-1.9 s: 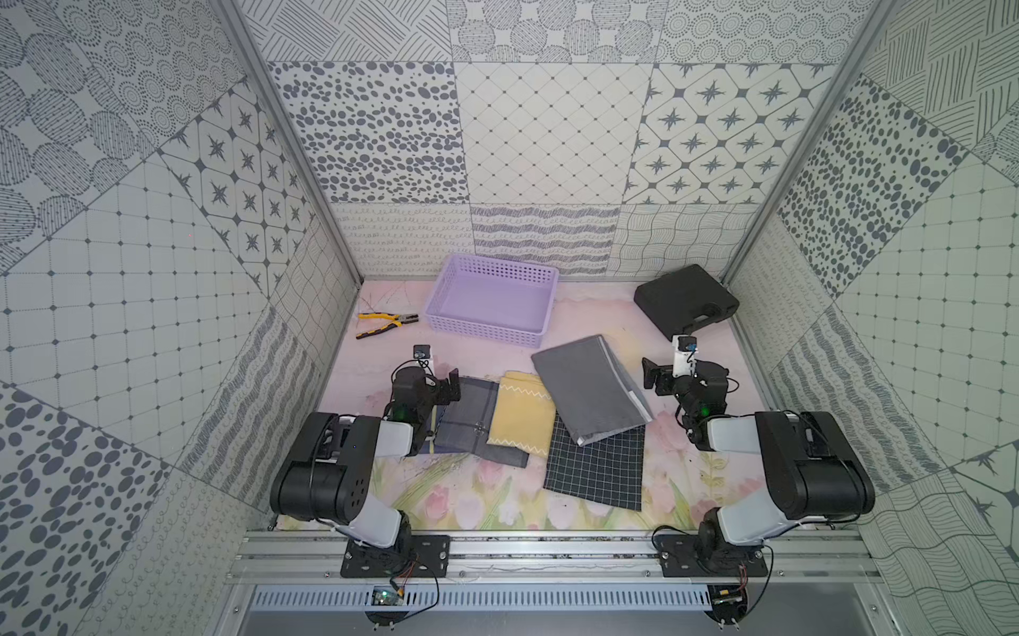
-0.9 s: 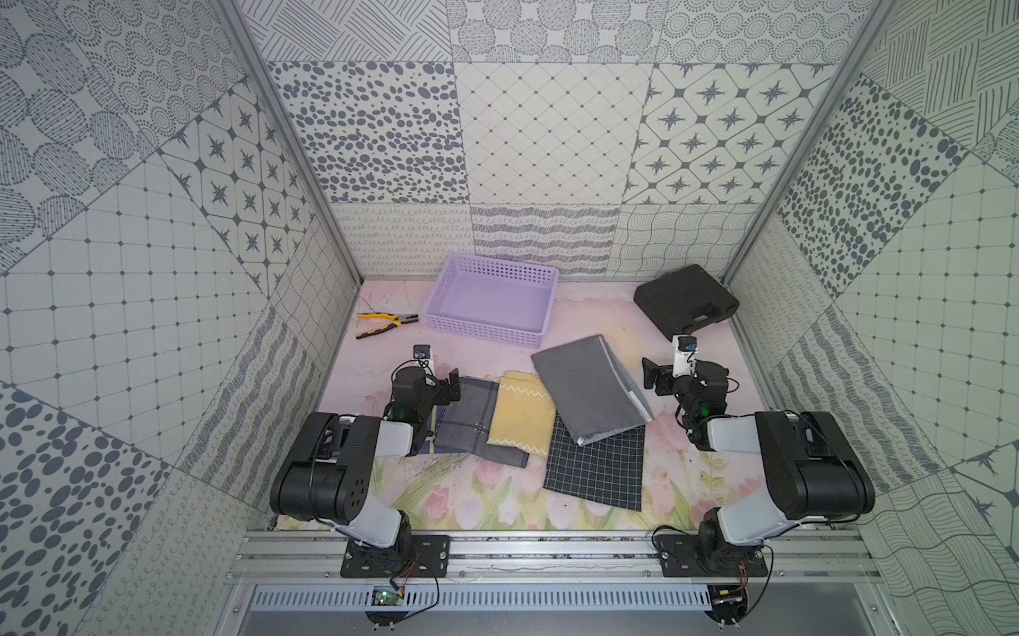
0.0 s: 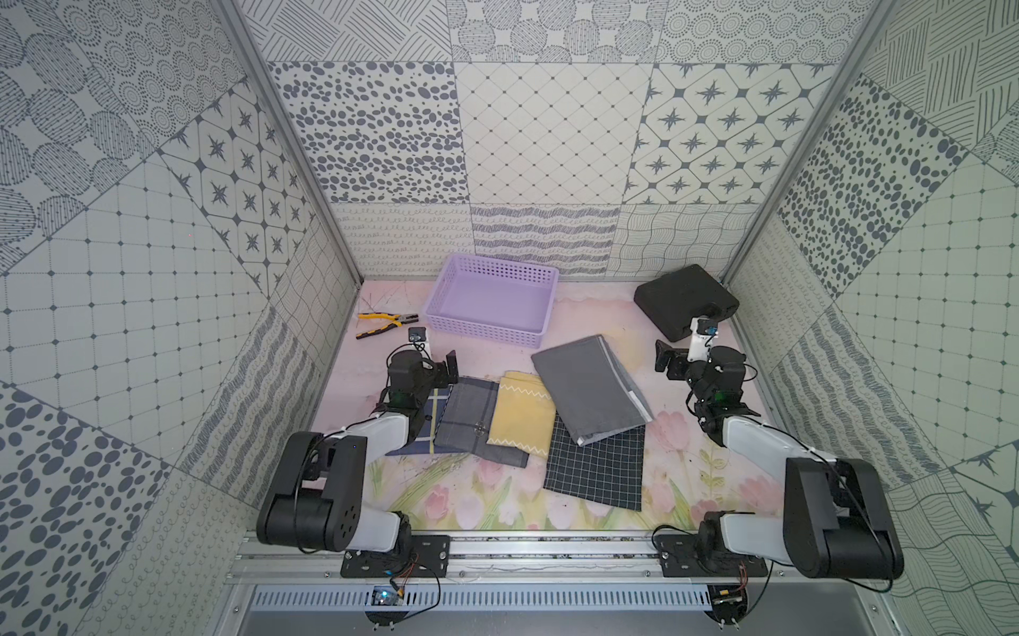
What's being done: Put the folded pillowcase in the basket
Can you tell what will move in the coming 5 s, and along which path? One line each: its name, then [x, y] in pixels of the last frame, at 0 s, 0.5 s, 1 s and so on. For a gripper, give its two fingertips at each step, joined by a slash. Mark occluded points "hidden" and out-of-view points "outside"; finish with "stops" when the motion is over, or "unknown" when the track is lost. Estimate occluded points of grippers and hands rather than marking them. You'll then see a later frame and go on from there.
plain grey folded pillowcase: [591, 390] [591, 390] [591, 390] [591, 390] [591, 390] [591, 390] [594, 390] [588, 399] [556, 428] stops
robot's left gripper: [417, 355]/[454, 354] [406, 357]/[442, 342] [439, 381]/[472, 369] [450, 402]/[480, 390] [452, 404]/[481, 393] [453, 406]/[482, 395] [453, 406]/[482, 395] [453, 405]/[482, 395] [452, 405]/[482, 394] [460, 406]/[489, 397] [465, 404]/[494, 396]
robot's right gripper: [657, 342]/[694, 344] [654, 336]/[687, 345] [566, 370]/[599, 361] [540, 396]/[568, 381] [541, 393]/[560, 383] [549, 391]/[560, 384] [557, 386]/[559, 385] [574, 379]/[576, 378] [541, 436]/[542, 433] [548, 448]/[572, 420] [572, 368]/[603, 368]

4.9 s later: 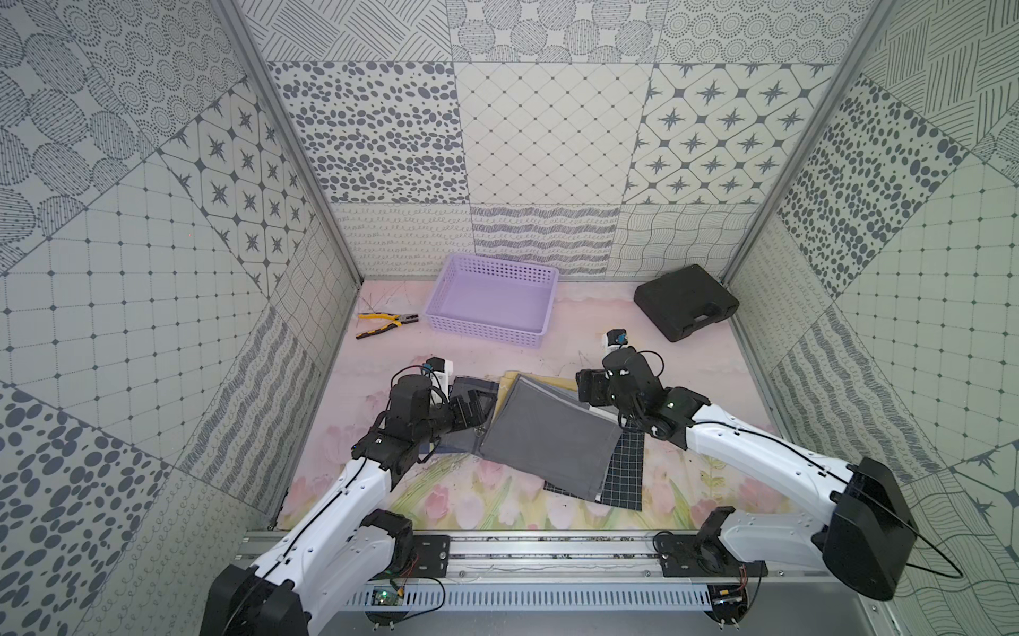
purple plastic basket: [492, 299] [492, 299] [493, 299] [497, 300] [509, 307] [520, 313] [529, 318] stops
robot's left gripper: [466, 405]/[495, 397] [464, 403]/[494, 396] [464, 403]/[494, 396] [464, 403]/[493, 395] [465, 403]/[494, 396] [478, 408]/[506, 404] [489, 409]/[518, 408] stops
robot's right gripper: [577, 376]/[609, 375] [542, 339]/[570, 341] [533, 320]/[560, 323] [551, 323]/[578, 328] [582, 341]/[611, 345] [608, 360]/[638, 367] [608, 415]/[634, 423] [595, 434]/[617, 443] [587, 435]/[606, 444] [594, 439]/[600, 442] [604, 433]/[606, 434]

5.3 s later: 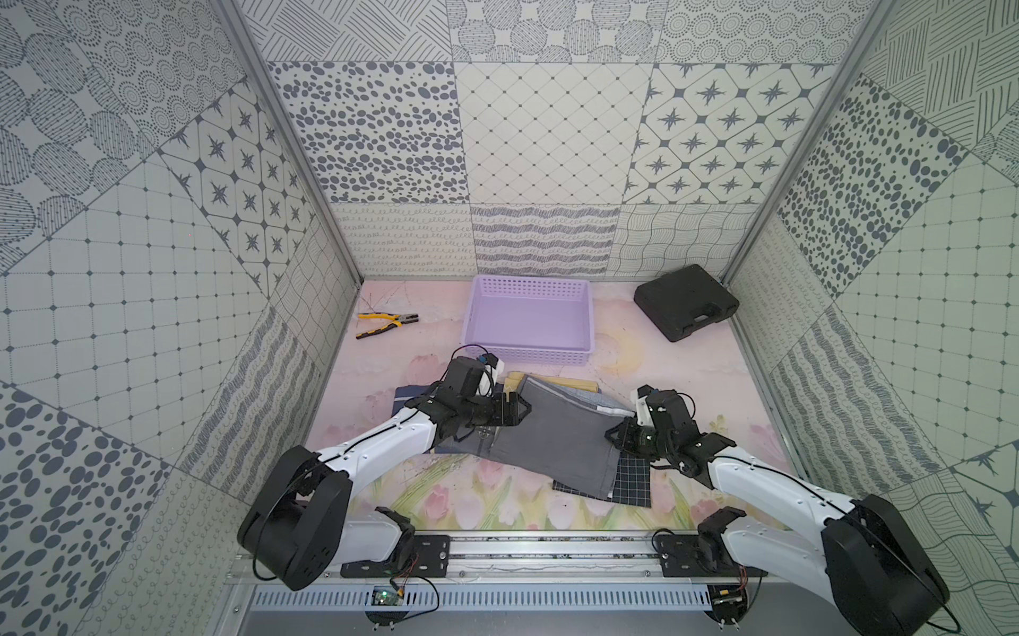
plain grey folded pillowcase: [560, 434] [560, 434] [560, 434] [560, 434] [560, 434] [562, 434] [566, 423] [559, 389] [549, 351] [538, 317] [531, 302]
robot's left gripper: [503, 409]/[530, 409] [510, 412]/[535, 411] [505, 411]/[532, 409] [512, 414]/[528, 413] [520, 416]/[521, 416] [519, 416]/[521, 416] [519, 405]/[521, 405] [516, 381]/[518, 381] [499, 345]/[501, 345] [489, 309]/[491, 309] [488, 294]/[490, 294]
robot's right gripper: [607, 435]/[609, 436] [606, 435]/[610, 437] [606, 436]/[612, 439] [603, 443]/[617, 449] [602, 448]/[614, 454] [607, 446]/[608, 447] [611, 435]/[613, 435] [609, 402]/[611, 402] [595, 350]/[596, 350] [577, 306]/[578, 306] [565, 301]/[567, 301]

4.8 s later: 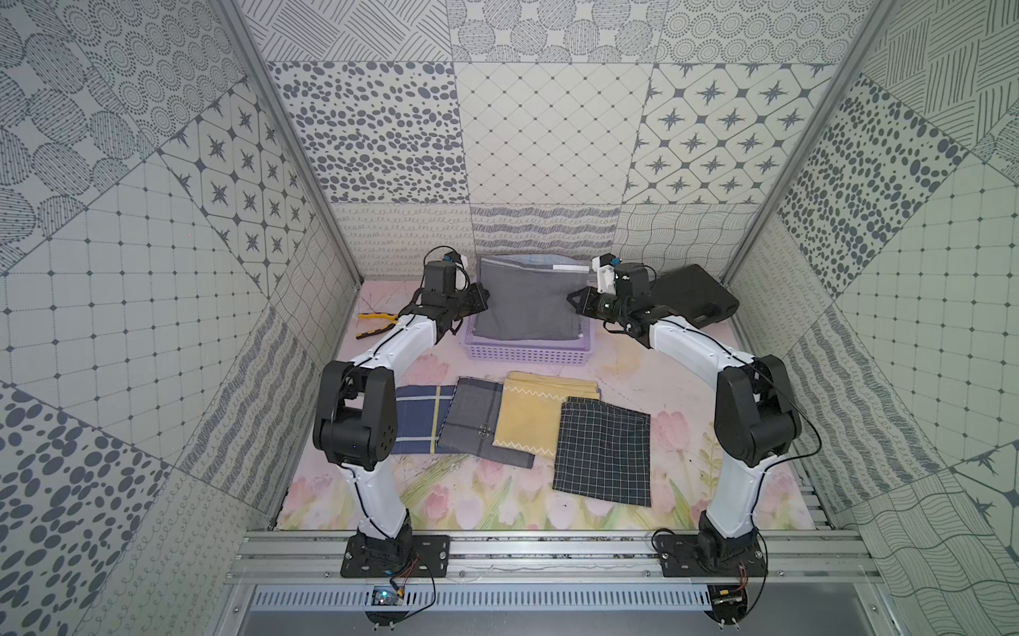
plain grey folded pillowcase: [532, 299] [530, 307] [529, 320] stops
robot's left gripper: [487, 294]/[489, 294] [490, 301]/[492, 300] [483, 304]/[501, 298] [473, 295]/[502, 286] [496, 358]/[527, 356] [524, 427]/[554, 431] [549, 439]/[573, 442] [566, 434]/[580, 435] stops
robot's right gripper: [568, 297]/[570, 297] [564, 305]/[565, 305] [563, 304]/[574, 309] [584, 300]/[605, 306] [622, 364]/[646, 370] [628, 409]/[652, 418] [627, 420]/[651, 428] [627, 421]/[652, 430] [629, 428]/[654, 437] [627, 440]/[652, 449] [627, 443]/[651, 452]

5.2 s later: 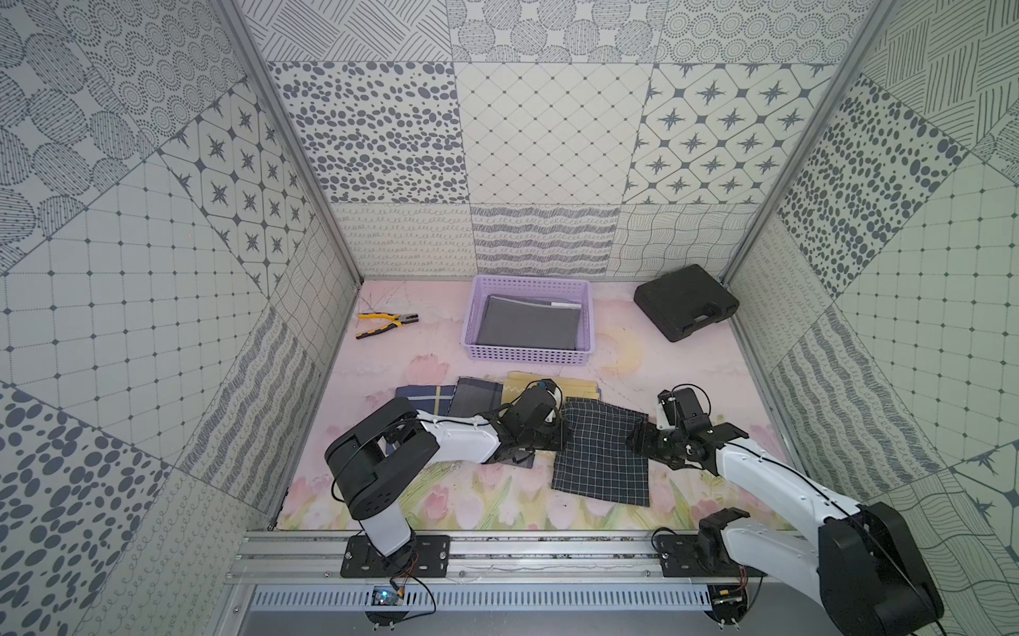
black checked pillowcase: [603, 452] [603, 452] [602, 450] [602, 442] [594, 416] [578, 383] [557, 337] [539, 310] [530, 303] [532, 309] [534, 315]
robot's left gripper: [570, 435]/[572, 435] [570, 436]/[572, 436] [569, 437]/[571, 437] [570, 426]/[571, 426] [560, 400]/[562, 400] [544, 370]/[545, 370] [523, 325]/[525, 324] [511, 300]/[512, 299] [504, 294]/[505, 293] [490, 295]/[518, 288] [482, 328]/[511, 318]
robot's right gripper: [627, 442]/[648, 450] [633, 444]/[641, 447] [636, 445]/[637, 445] [638, 434]/[639, 434] [635, 407]/[636, 407] [620, 376]/[621, 376] [593, 326]/[594, 326] [567, 298]/[568, 298] [558, 294]/[559, 295] [553, 294]/[566, 301] [581, 324]/[600, 330]

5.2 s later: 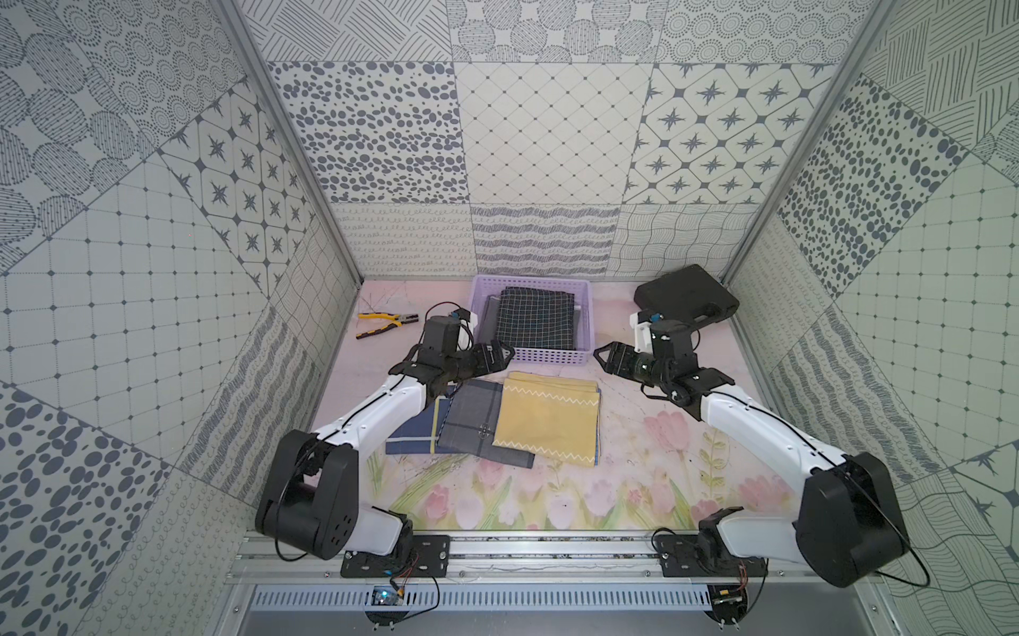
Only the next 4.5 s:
robot's left gripper: [484, 360]/[514, 352] [476, 418]/[507, 411] [480, 423]/[511, 416] [480, 424]/[511, 416] [482, 422]/[511, 415] [485, 418]/[511, 412] [494, 417]/[513, 413] [506, 414]/[513, 413] [509, 414]/[510, 414] [509, 403]/[511, 403]
robot's right gripper: [594, 353]/[614, 359] [606, 412]/[626, 418] [591, 418]/[608, 423] [583, 420]/[599, 425] [585, 419]/[591, 421] [587, 418]/[590, 418] [589, 418]/[592, 418] [590, 420]/[593, 420] [590, 419]/[593, 419] [596, 406]/[599, 406]

